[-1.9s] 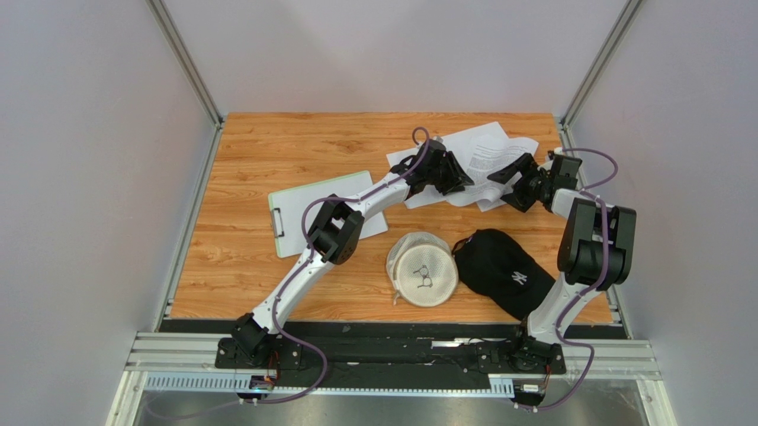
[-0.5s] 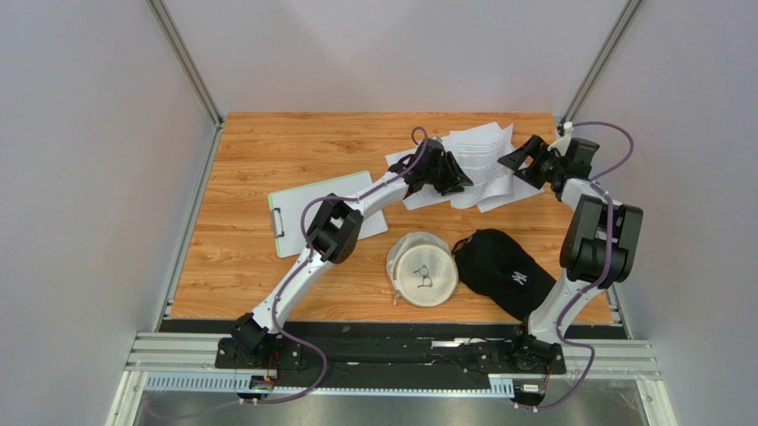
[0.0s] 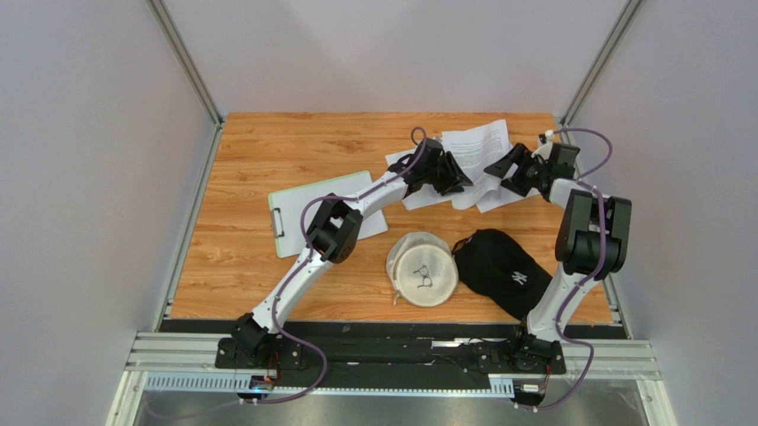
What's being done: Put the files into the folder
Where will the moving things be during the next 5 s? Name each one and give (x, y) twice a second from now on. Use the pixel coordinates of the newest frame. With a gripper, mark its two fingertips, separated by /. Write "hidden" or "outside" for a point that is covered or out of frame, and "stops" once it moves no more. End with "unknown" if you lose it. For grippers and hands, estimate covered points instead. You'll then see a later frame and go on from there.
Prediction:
densely printed paper sheet: (478, 163) (470, 160) (476, 161) (479, 163) (484, 152) (430, 142) (386, 166) (378, 189) (379, 192) (381, 191) (385, 188)
robot's left gripper: (464, 189)/(472, 184) (464, 189)/(472, 184) (463, 190)/(471, 184) (463, 190)/(471, 184) (459, 187)/(472, 179) (340, 137)/(365, 128) (266, 217)/(292, 204) (318, 234)/(332, 212) (350, 237)/(354, 209) (354, 234)/(357, 205) (356, 223)/(358, 211)
robot's right gripper: (487, 169)/(501, 182) (484, 155)/(491, 170) (486, 155)/(498, 166) (481, 155)/(498, 164) (499, 156)/(499, 156) (453, 99)/(453, 99) (387, 167)/(387, 167) (390, 189)/(390, 190) stops

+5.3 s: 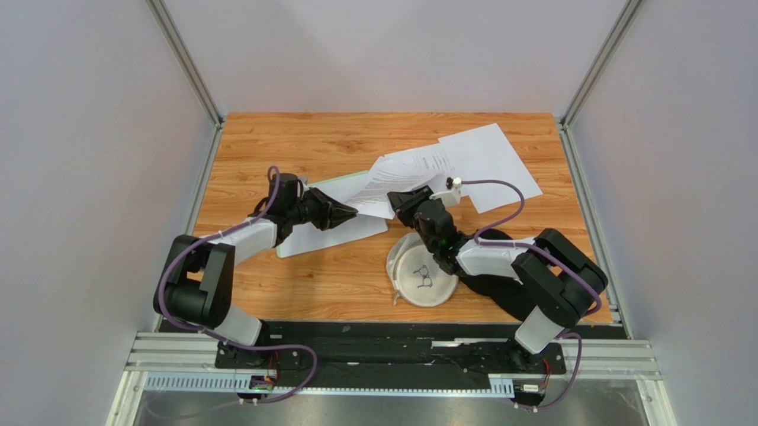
densely printed paper sheet: (388, 187) (363, 194) (349, 207) (341, 210) stops
robot's left gripper: (355, 213)/(355, 211) (336, 205)/(336, 205) (305, 229)/(305, 229) (290, 232)/(290, 232) (289, 229)/(289, 229) (295, 232)/(295, 232) (296, 232)/(296, 232) (297, 233)/(297, 233) (297, 223)/(301, 223) (270, 212)/(288, 209) (271, 221)/(286, 219)
robot's right gripper: (389, 194)/(392, 197) (375, 217)/(397, 221) (383, 172)/(405, 168) (382, 191)/(400, 187) (376, 193)/(388, 193) (377, 193)/(387, 193) (381, 192)/(385, 193) (381, 191)/(384, 192) (386, 194)/(386, 194) (381, 191)/(381, 191) (379, 192)/(379, 192)

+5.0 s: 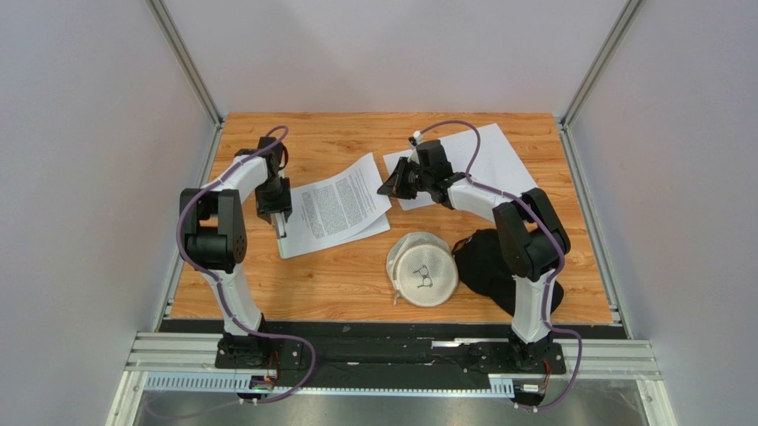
robot's left gripper: (271, 222)/(286, 220) (272, 225)/(285, 223) (274, 226)/(284, 224) (277, 225)/(285, 224) (283, 225)/(291, 223) (288, 225)/(295, 223) (289, 225)/(296, 222) (286, 226)/(293, 223) (285, 228)/(293, 226) (279, 229)/(294, 225) (290, 223)/(290, 223)

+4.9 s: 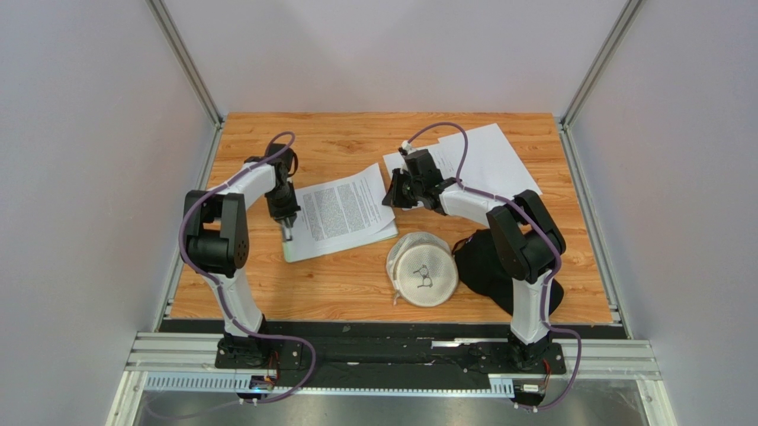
robot's left gripper: (289, 226)/(290, 225) (290, 225)/(292, 224) (272, 224)/(294, 218) (278, 229)/(294, 224) (287, 226)/(287, 226) (292, 225)/(292, 225) (277, 225)/(295, 219) (264, 229)/(286, 223) (270, 233)/(282, 230) (275, 231)/(285, 228) (276, 230)/(284, 228)

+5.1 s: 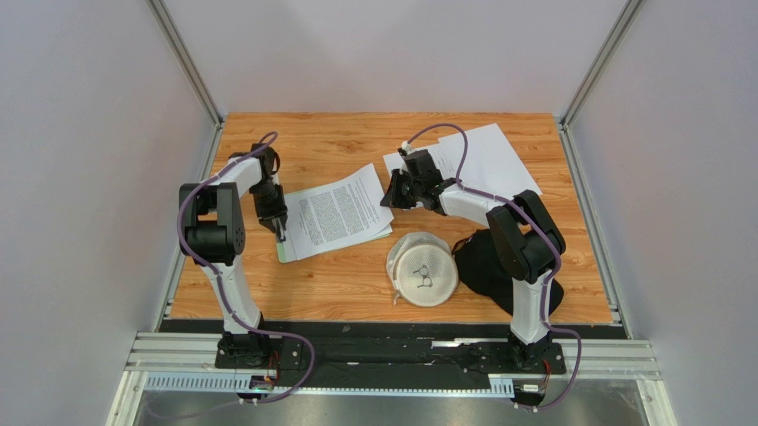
densely printed paper sheet: (338, 213) (340, 211) (343, 208) (345, 206) (344, 204) (344, 202) (349, 199) (351, 200) (346, 198) stops
light green clipboard folder: (328, 218) (333, 214) (337, 211) (339, 208) (339, 207) (341, 207) (344, 207) (346, 208) (345, 207) (342, 209) (339, 209)
robot's left gripper: (277, 230)/(285, 228) (282, 229)/(289, 226) (287, 227)/(294, 224) (289, 226)/(296, 222) (290, 226)/(296, 222) (290, 226)/(297, 222) (295, 224)/(301, 221) (296, 223)/(302, 220) (295, 223)/(302, 220) (294, 224)/(301, 221) (283, 226)/(296, 221)
robot's right gripper: (381, 204)/(381, 204) (384, 204)/(384, 204) (393, 201)/(393, 201) (384, 205)/(386, 205) (378, 192)/(388, 192) (372, 196)/(379, 196) (385, 197)/(385, 197) (383, 199)/(383, 199) (376, 196)/(376, 196) (366, 191)/(366, 191) (359, 194)/(372, 190)

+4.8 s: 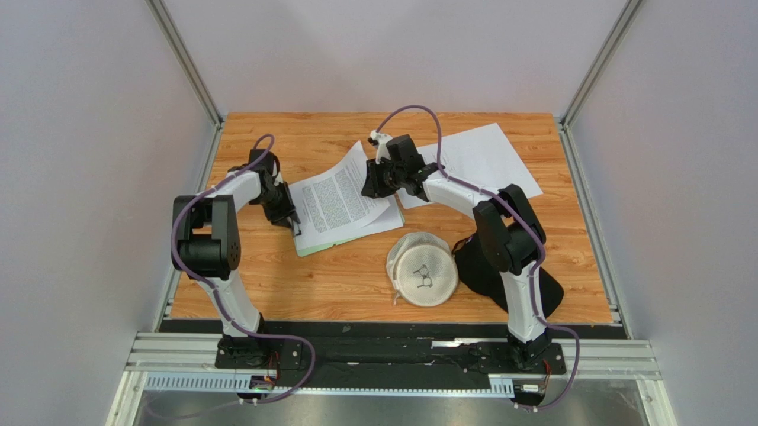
densely printed paper sheet: (340, 199) (342, 203) (340, 205) (318, 207) (304, 208) stops
light green clipboard folder: (340, 209) (338, 209) (333, 210) (313, 213) (299, 214) stops
robot's left gripper: (291, 225)/(298, 222) (269, 215)/(296, 206) (317, 210)/(336, 206) (278, 218)/(300, 215) (416, 127)/(434, 124) (461, 164)/(472, 158) (462, 175)/(474, 168) (461, 178)/(471, 171) (462, 181)/(472, 174) stops
robot's right gripper: (363, 194)/(366, 192) (360, 189)/(378, 184) (428, 174)/(452, 176) (485, 174)/(509, 183) (506, 189)/(526, 206) (506, 192)/(524, 210) (503, 191)/(520, 209) (491, 192)/(504, 211) (481, 179)/(492, 198) (482, 177)/(491, 199) (496, 175)/(498, 197)

